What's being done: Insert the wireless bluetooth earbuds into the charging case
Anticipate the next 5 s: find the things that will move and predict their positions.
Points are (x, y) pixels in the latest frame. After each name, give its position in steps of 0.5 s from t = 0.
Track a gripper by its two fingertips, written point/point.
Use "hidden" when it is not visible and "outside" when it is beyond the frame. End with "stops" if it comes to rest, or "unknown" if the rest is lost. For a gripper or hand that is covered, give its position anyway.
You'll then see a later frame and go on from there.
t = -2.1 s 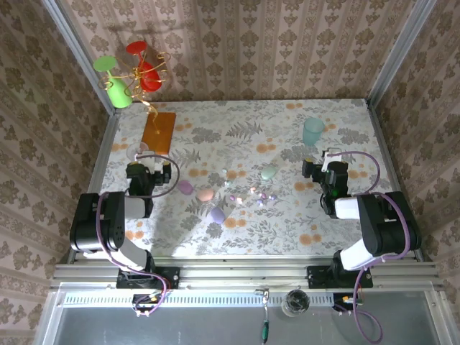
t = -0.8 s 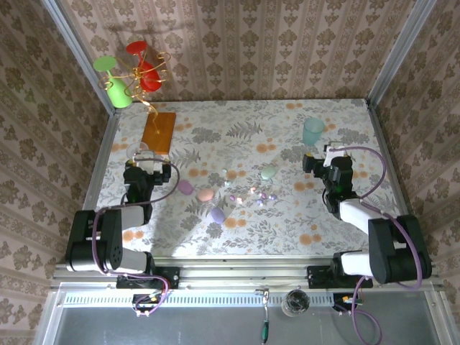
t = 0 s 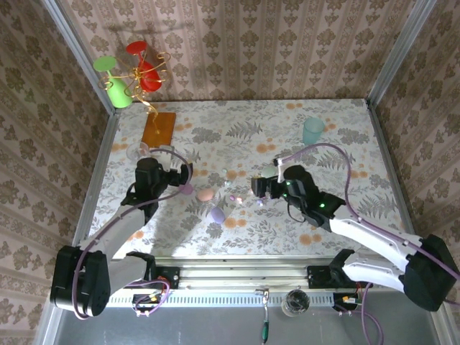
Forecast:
lavender charging case: (218, 215) (218, 215) (218, 215) (218, 215) (221, 213) (233, 199) (245, 186) (246, 180) (244, 176) (243, 173) (245, 175)
robot's left gripper: (163, 158)/(188, 162) (151, 164)/(174, 161) (149, 167)/(173, 163) (149, 167)/(173, 163) (149, 167)/(173, 163) (162, 171)/(185, 168) (203, 177)/(223, 182) (231, 175)/(246, 183) (240, 175)/(249, 180) (243, 175)/(246, 178) (238, 173)/(239, 174)
robot's right gripper: (255, 178)/(279, 172) (220, 202)/(244, 193) (209, 208)/(230, 198) (210, 213)/(225, 206) (213, 215)/(223, 210) (228, 200)/(239, 198) (247, 178)/(255, 182) (246, 172)/(253, 177) (246, 174)/(251, 178) (245, 170)/(256, 179) (262, 163)/(273, 164)

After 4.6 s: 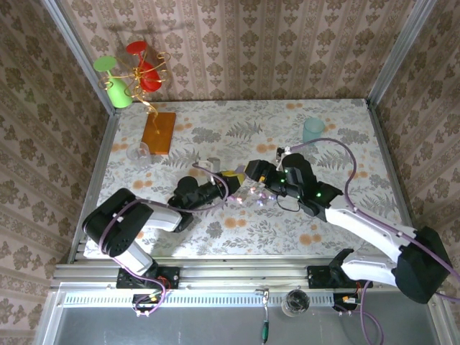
lavender charging case: (242, 172) (246, 176) (249, 180) (249, 180) (248, 172) (247, 160) (245, 158) (243, 159) (241, 160) stops
robot's left gripper: (240, 173)/(243, 175) (240, 174)/(241, 175) (252, 179)/(251, 179) (250, 178)/(249, 179) (242, 170)/(243, 182) (231, 154)/(242, 175) (239, 150)/(247, 169) (243, 153)/(249, 170) (244, 155)/(248, 169) (244, 156)/(247, 166) (244, 159)/(247, 169)
robot's right gripper: (247, 167)/(259, 175) (259, 168)/(268, 168) (250, 174)/(255, 174) (252, 174)/(253, 174) (252, 165)/(253, 167) (252, 153)/(253, 156) (247, 156)/(247, 159) (244, 156)/(245, 160) (244, 155)/(244, 160) (244, 155)/(244, 159) (246, 150)/(248, 162)

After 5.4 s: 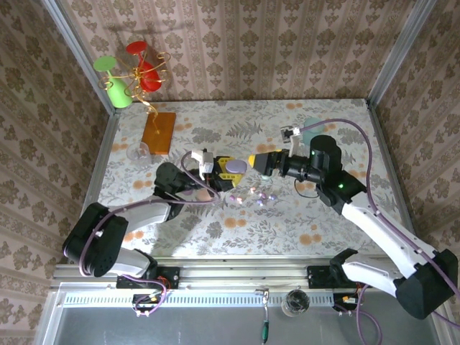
lavender charging case: (236, 167) (236, 171) (235, 173) (235, 175) (235, 173) (230, 170) (227, 166) stops
robot's left gripper: (240, 165)/(241, 174) (241, 171)/(242, 181) (241, 177)/(241, 187) (240, 178)/(240, 188) (240, 177)/(240, 186) (233, 172)/(235, 181) (231, 169)/(233, 177) stops
robot's right gripper: (250, 158)/(261, 155) (233, 176)/(248, 158) (238, 166)/(254, 151) (238, 168)/(252, 154) (243, 177)/(255, 161) (259, 183)/(272, 174) (261, 195)/(275, 194) (262, 193)/(272, 195) (275, 195)/(280, 199) (271, 190)/(276, 194) (272, 192)/(277, 196)

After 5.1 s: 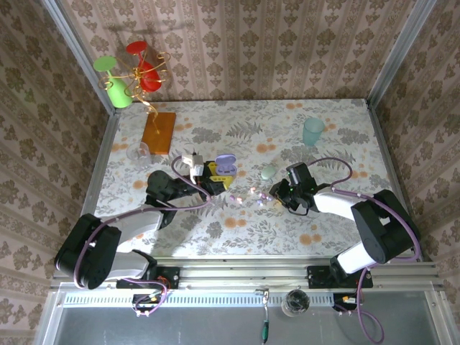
lavender charging case: (226, 165) (226, 165) (227, 166) (228, 168) (230, 169) (236, 172) (238, 175) (238, 175) (238, 175) (232, 170) (226, 166)
lavender earbud: (271, 198) (270, 198) hidden hidden hidden (247, 180) (241, 179) (239, 179) hidden hidden (231, 169)
robot's left gripper: (230, 168)/(232, 176) (230, 168)/(232, 177) (230, 168)/(233, 177) (231, 168)/(233, 177) (231, 172)/(234, 180) (238, 177)/(241, 185) (239, 177)/(242, 186) (239, 178)/(241, 187) (239, 177)/(242, 186) (232, 171)/(235, 179) (230, 168)/(233, 176)
robot's right gripper: (272, 193)/(276, 197) (270, 195)/(274, 199) (269, 195)/(273, 198) (273, 194)/(276, 197) (266, 182)/(269, 182) (248, 175)/(251, 174) (244, 176)/(247, 175) (241, 179)/(245, 176) (239, 179)/(249, 173) (273, 176)/(283, 176) (262, 198)/(272, 200)

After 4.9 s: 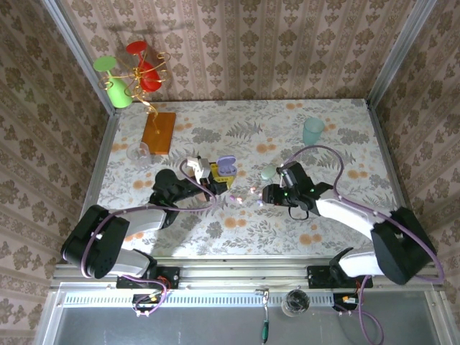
lavender charging case: (226, 166) (225, 165) (224, 165) (224, 164) (192, 150) (186, 147) (193, 150) (210, 158) (229, 163) (233, 162) (233, 160)
lavender earbud: (231, 170) (230, 169) (229, 168) (228, 167) (197, 152) (192, 149) (199, 152) (215, 161) (234, 166) hidden hidden
lavender earbud: (260, 202) (255, 204) (250, 206) (245, 208) hidden hidden hidden hidden hidden hidden hidden
robot's left gripper: (230, 168)/(233, 176) (230, 168)/(233, 176) (230, 169)/(233, 177) (226, 166)/(230, 174) (191, 150)/(197, 156) (189, 150)/(195, 155) (196, 152)/(202, 158) (213, 161)/(218, 168) (232, 165)/(237, 173) (237, 162)/(241, 170) (236, 161)/(241, 169)
robot's right gripper: (264, 195)/(274, 196) (256, 200)/(264, 201) (246, 204)/(255, 206) (247, 196)/(256, 197) (240, 202)/(250, 200) (243, 205)/(249, 203) (246, 205)/(250, 203) (252, 183)/(256, 183) (234, 159)/(237, 159) (226, 157)/(229, 157) (227, 157)/(230, 157)

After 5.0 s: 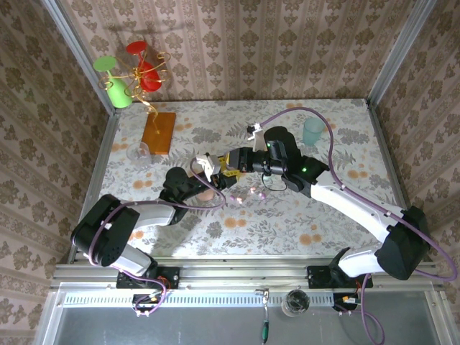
lavender charging case: (233, 160) (233, 159) (233, 158) (233, 157) (235, 165) (235, 168) (232, 167) (230, 163) (232, 165) (255, 170) (279, 175)
robot's left gripper: (236, 161)/(241, 169) (236, 159)/(241, 167) (236, 159)/(241, 167) (235, 158)/(240, 166) (239, 165)/(243, 174) (238, 168)/(241, 177) (235, 165)/(238, 174) (232, 161)/(236, 170) (235, 162)/(239, 171) (235, 160)/(239, 169) (223, 159)/(237, 183)
robot's right gripper: (227, 157)/(230, 157) (227, 158)/(230, 158) (228, 157)/(232, 157) (230, 156)/(236, 156) (234, 154)/(241, 154) (233, 152)/(241, 153) (234, 161)/(242, 162) (244, 158)/(250, 164) (234, 156)/(235, 165) (235, 160)/(236, 163) (275, 159)/(276, 163)

